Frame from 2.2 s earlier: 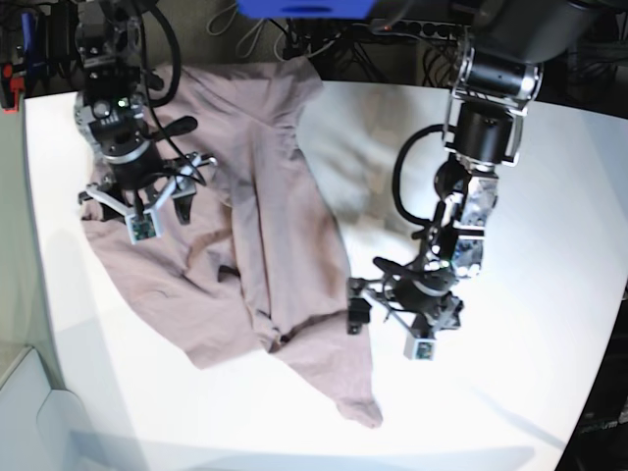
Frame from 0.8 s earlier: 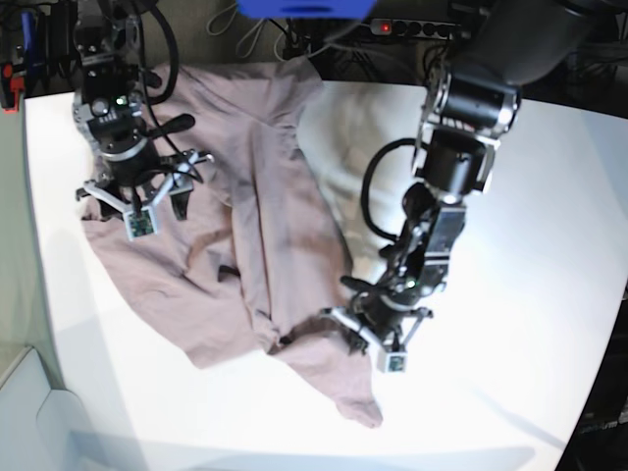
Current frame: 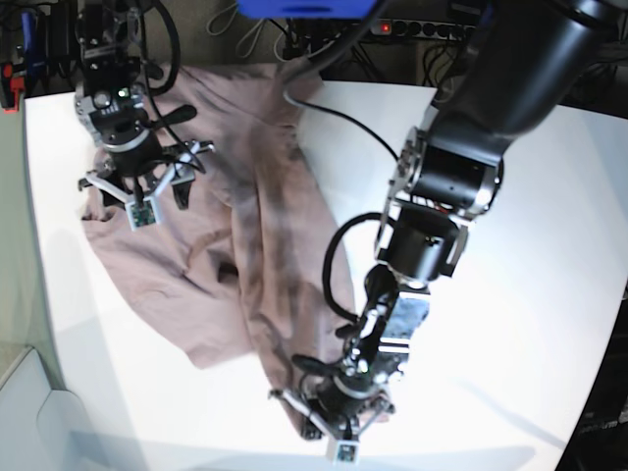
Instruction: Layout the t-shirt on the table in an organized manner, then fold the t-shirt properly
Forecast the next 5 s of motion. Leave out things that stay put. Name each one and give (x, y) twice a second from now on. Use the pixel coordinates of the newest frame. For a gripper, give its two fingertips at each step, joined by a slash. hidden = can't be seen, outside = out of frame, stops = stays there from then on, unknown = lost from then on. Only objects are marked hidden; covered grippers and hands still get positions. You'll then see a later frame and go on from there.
mauve t-shirt: (234, 234) (234, 234) (234, 234) (236, 234) (248, 230) (269, 221) (291, 212) (299, 208) (299, 208) (285, 212) (246, 214)
robot's left gripper: (307, 435)/(306, 435) (321, 412)/(297, 408) (349, 371)/(347, 370) (358, 328)/(357, 328) (414, 281)/(414, 280) (476, 191)/(476, 191) (483, 174)/(482, 174) (503, 207)/(503, 207) (489, 213)/(489, 213) (492, 203)/(491, 203) (495, 189)/(495, 189)
robot's right gripper: (184, 208)/(151, 216) (185, 204)/(152, 212) (185, 200)/(152, 208) (184, 201)/(151, 209) (161, 211)/(128, 217) (162, 235)/(130, 240) (264, 297)/(232, 309) (265, 314)/(264, 314) (265, 315)/(264, 315) (223, 314)/(222, 314) (102, 307)/(101, 307)

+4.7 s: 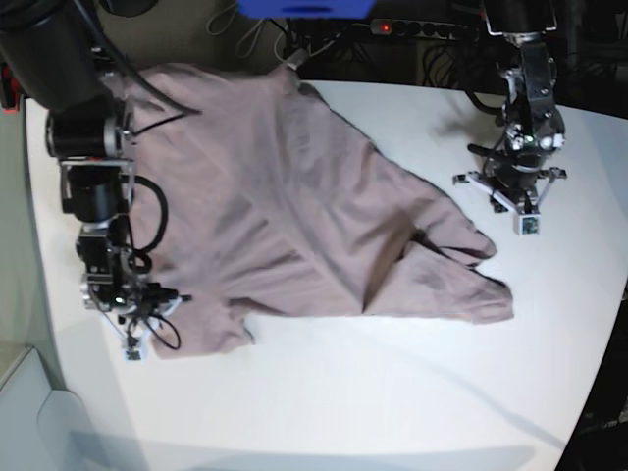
mauve t-shirt: (275, 214) (228, 214) (228, 214) (240, 213) (252, 214) (259, 216) (256, 216) (251, 214) (261, 208) (287, 203) (292, 202)
robot's left gripper: (492, 201)/(492, 201) (485, 174)/(485, 174) (407, 272)/(407, 272) (420, 261)/(420, 261) (456, 215)/(456, 215) (455, 216)/(455, 216) (456, 213)/(455, 213) (458, 188)/(458, 188) (490, 162)/(490, 162) (510, 145)/(509, 145) (509, 153)/(509, 153)
robot's right gripper: (158, 313)/(157, 313) (106, 309)/(106, 309) (113, 308)/(112, 308) (100, 307)/(99, 307) (91, 318)/(89, 318) (234, 305)/(233, 305) (260, 303)/(259, 303) (153, 313)/(152, 313) (133, 315)/(132, 315) (137, 336)/(136, 336) (135, 294)/(134, 294)

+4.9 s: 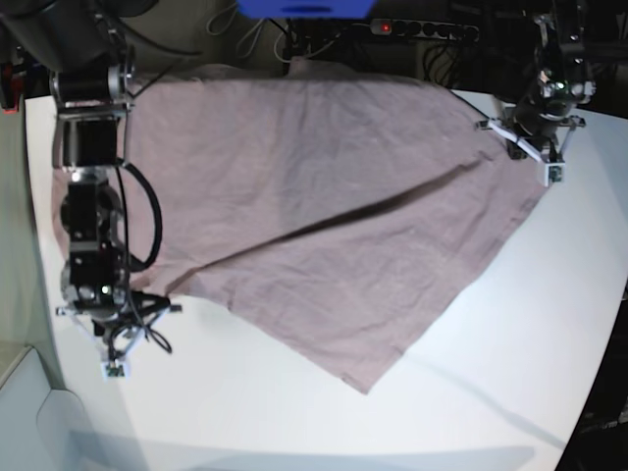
mauve t-shirt: (292, 202) (292, 202) (270, 213) (275, 214) (276, 214) (297, 213) (324, 212) (338, 212) (341, 212) stops
robot's left gripper: (510, 151)/(509, 151) (509, 155)/(509, 155) (527, 147)/(527, 147) (506, 240)/(506, 240) (406, 282)/(406, 282) (444, 275)/(443, 275) (541, 236)/(541, 236) (563, 228)/(563, 228) (570, 244)/(569, 244) (575, 217)/(575, 217) (550, 189)/(550, 189)
robot's right gripper: (131, 334)/(130, 334) (100, 205)/(99, 205) (95, 270)/(95, 269) (127, 294)/(126, 294) (113, 296)/(112, 296) (95, 291)/(93, 291) (95, 287)/(94, 287) (87, 249)/(86, 249) (59, 229)/(58, 229) (107, 233)/(106, 233) (199, 210)/(198, 210)

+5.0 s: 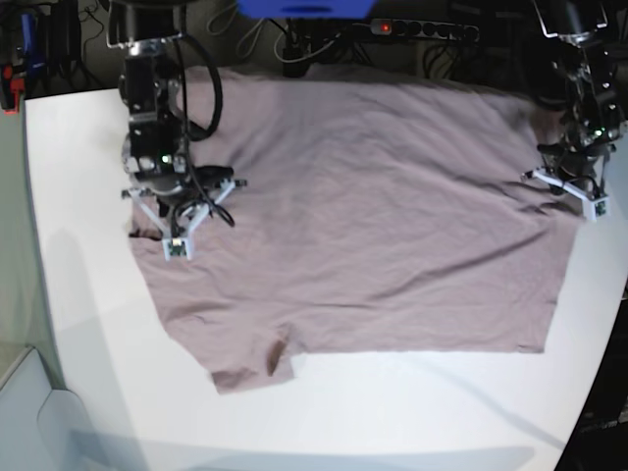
mauve t-shirt: (342, 214) (318, 251) (314, 256) stops
robot's left gripper: (550, 189)/(550, 189) (526, 265)/(526, 265) (532, 284)/(532, 284) (606, 201)/(604, 202) (603, 168)/(567, 179) (575, 185)/(541, 198) (564, 194)/(553, 198) (558, 197)/(557, 197) (558, 196)/(557, 197) (558, 197)/(557, 197) (565, 214)/(564, 214)
robot's right gripper: (199, 210)/(198, 210) (172, 280)/(171, 280) (148, 311)/(147, 312) (145, 238)/(144, 238) (153, 192)/(121, 187) (149, 181)/(117, 177) (148, 178)/(116, 175) (168, 153)/(135, 154) (177, 125)/(140, 126) (187, 131)/(171, 132) (167, 165)/(165, 165)

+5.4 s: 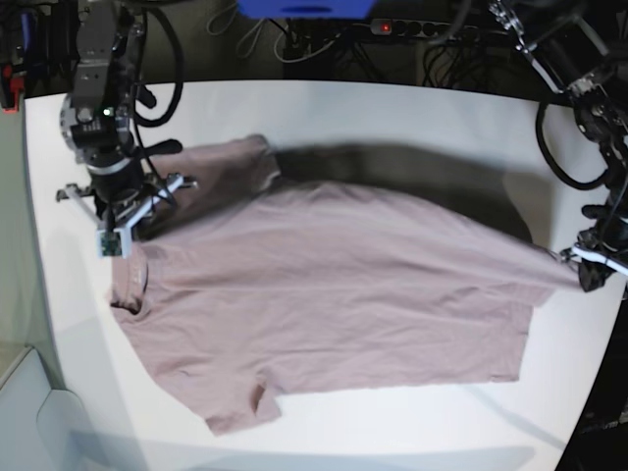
mauve t-shirt: (314, 281) (332, 337) (325, 404) (299, 405) (296, 380) (301, 351) (306, 323) (306, 317) stops
robot's left gripper: (585, 285)/(584, 285) (570, 388)/(568, 388) outside outside outside (557, 436)/(555, 436) (519, 401)/(508, 405) (532, 368)/(489, 375) (506, 251)/(461, 251) (514, 245)/(473, 252) (491, 246)/(481, 248)
robot's right gripper: (145, 235)/(143, 235) (113, 381)/(112, 381) outside outside outside outside (138, 419)/(134, 418) (130, 392)/(99, 387) (133, 310)/(99, 311) (131, 271)/(99, 271) (151, 226)/(121, 226)

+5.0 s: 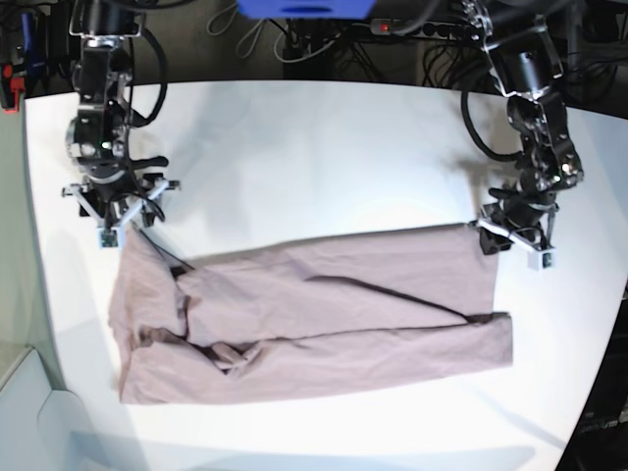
mauve t-shirt: (306, 317) (306, 317) (306, 306) (272, 296) stops
robot's left gripper: (491, 246)/(481, 248) (491, 246)/(481, 248) (515, 263)/(504, 264) (569, 389)/(556, 390) (469, 236)/(428, 230) (420, 220)/(370, 208) (417, 224)/(367, 214) (447, 228)/(398, 229) (442, 240)/(395, 244) (435, 249)/(393, 255) (418, 219)/(389, 219)
robot's right gripper: (151, 226)/(121, 226) (154, 249)/(128, 247) (114, 296)/(110, 296) (64, 390)/(60, 389) (87, 357)/(82, 356) (90, 345)/(86, 345) stops

